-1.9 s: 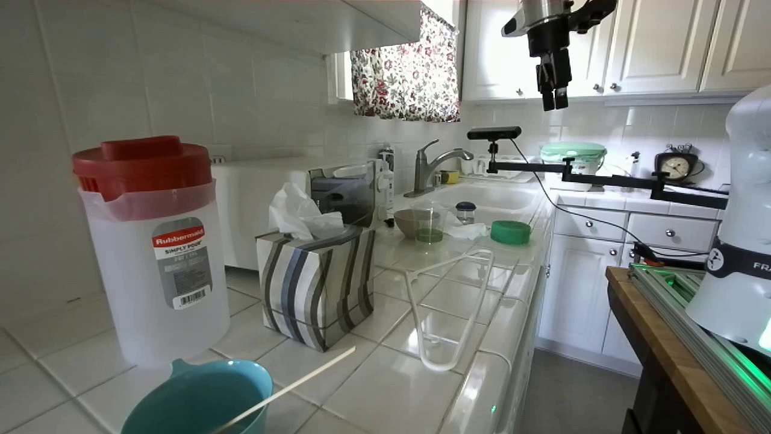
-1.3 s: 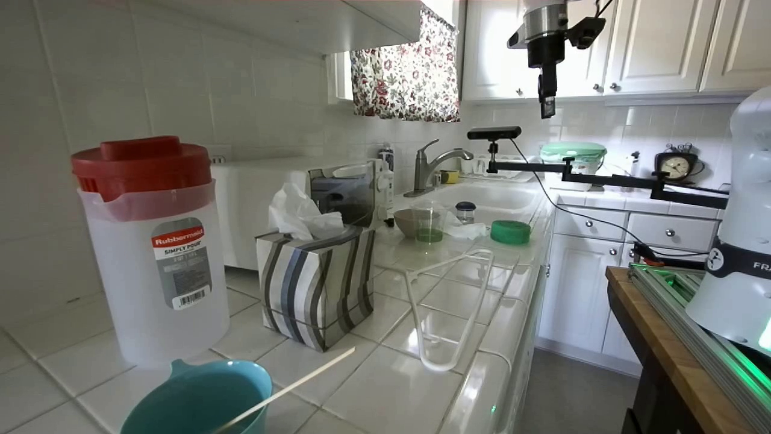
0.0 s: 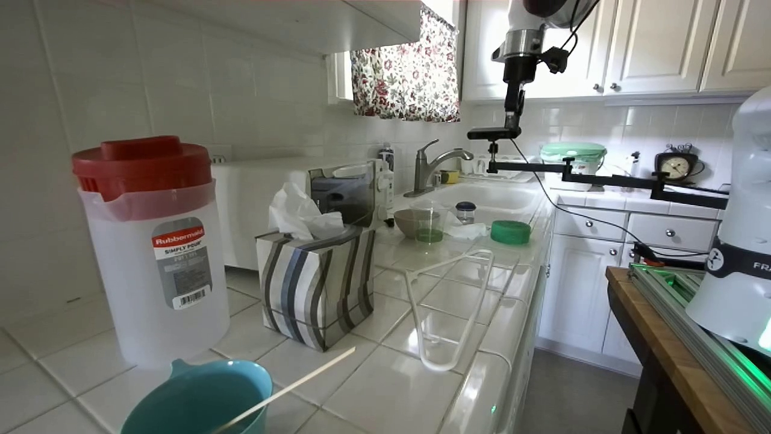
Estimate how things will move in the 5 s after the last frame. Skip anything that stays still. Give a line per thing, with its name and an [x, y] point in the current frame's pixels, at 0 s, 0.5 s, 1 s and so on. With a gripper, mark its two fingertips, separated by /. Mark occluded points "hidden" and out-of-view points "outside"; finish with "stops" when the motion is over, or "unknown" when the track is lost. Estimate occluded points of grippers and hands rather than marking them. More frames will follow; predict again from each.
gripper: [514, 131]/[510, 129] [497, 135]/[491, 137] [495, 132]/[489, 133] [488, 132]/[483, 135] [474, 137]/[471, 141] [463, 140]/[463, 142] [468, 151]/[472, 153] [465, 151]/[469, 154] [453, 150]/[463, 155] [451, 159]/[467, 165] [451, 162]/[467, 168]

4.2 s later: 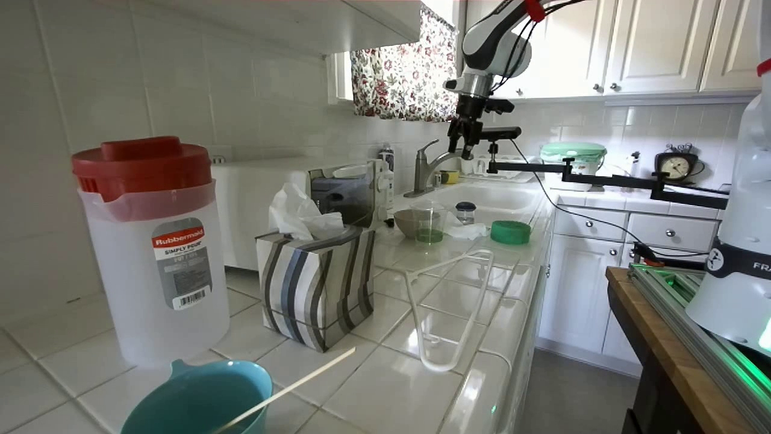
gripper: [452, 152]/[464, 158] [452, 162]/[468, 168] [448, 162]/[465, 168] [443, 163]/[464, 169] [444, 170]/[465, 176] [443, 178]/[464, 183] [441, 181]/[462, 186] [440, 184]/[462, 189] [442, 193]/[464, 197] [439, 197]/[460, 202] [436, 199]/[456, 204]

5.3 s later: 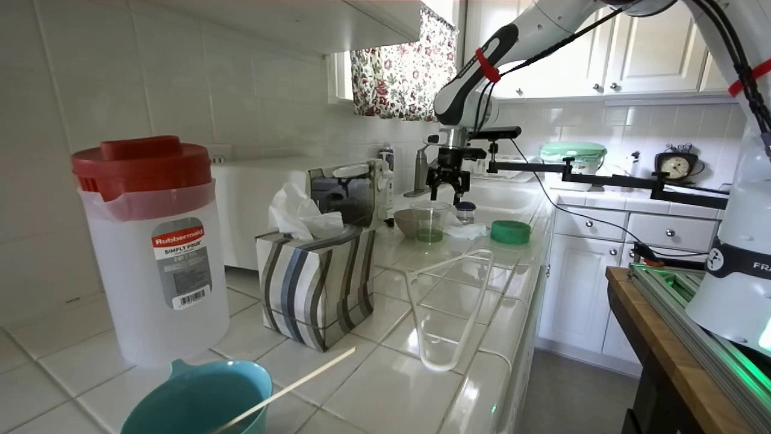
metal spoon: [431, 216] [431, 216] [431, 216] [431, 216] [431, 216] [431, 216] [431, 216] [432, 214] [432, 210] [434, 204] [436, 196]
gripper: [434, 200]/[455, 205] [435, 202]/[456, 207] [434, 209]/[456, 214] [434, 211]/[456, 215] [437, 214]/[452, 218] [440, 218]/[449, 220] [442, 218]/[446, 219] [440, 216]/[445, 217] [440, 204]/[444, 205] [443, 200]/[447, 201] [447, 188]/[452, 189]

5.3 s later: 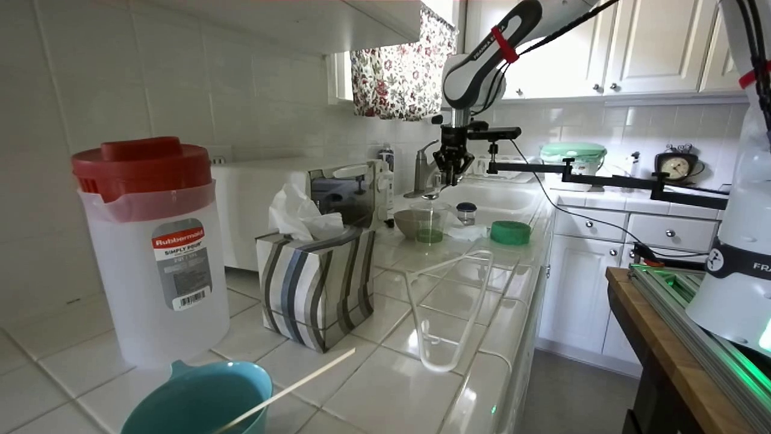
gripper: [449, 183]/[454, 184] [446, 179]/[451, 180] [436, 177]/[442, 178] [433, 176]/[439, 176] [431, 177]/[436, 177] [431, 177]/[436, 177] [432, 177]/[438, 177] [432, 181]/[438, 181] [433, 178]/[439, 178] stops

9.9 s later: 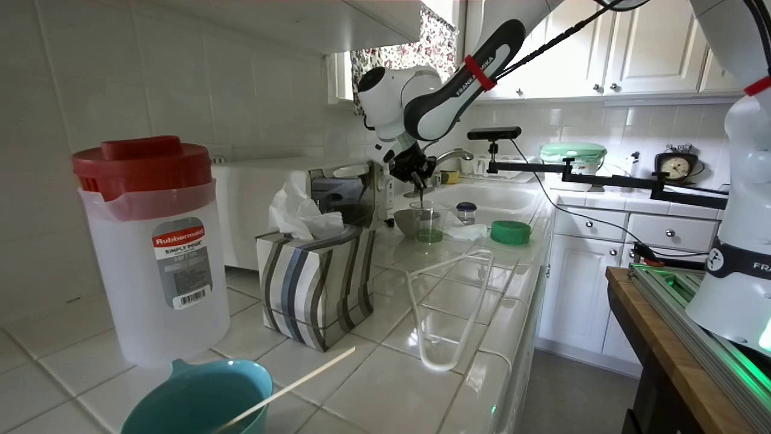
metal spoon: [422, 207] [418, 210] [413, 212] [410, 213] [409, 213] [407, 209] [410, 204] [420, 192] stops
gripper: [419, 186]/[425, 185] [416, 190]/[421, 190] [414, 194]/[420, 194] [411, 197]/[416, 197] [411, 198]/[416, 198] [411, 193]/[416, 193] [417, 185]/[422, 186] [426, 176]/[432, 177] [432, 175]/[438, 176] [431, 176]/[437, 176] [423, 172]/[429, 173]

